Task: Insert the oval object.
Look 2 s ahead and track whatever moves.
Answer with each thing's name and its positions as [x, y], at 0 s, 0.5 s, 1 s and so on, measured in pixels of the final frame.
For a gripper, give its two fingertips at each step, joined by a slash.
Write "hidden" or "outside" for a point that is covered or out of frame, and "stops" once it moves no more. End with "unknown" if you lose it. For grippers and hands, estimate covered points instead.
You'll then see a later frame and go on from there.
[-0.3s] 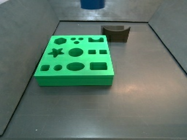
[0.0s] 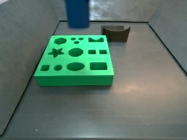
blue oval peg: [78, 9] [74, 29] [73, 45] [74, 54] [76, 59]
robot gripper: outside outside [60, 44]/[84, 44] [63, 54]/[85, 55] [65, 60]/[86, 61]

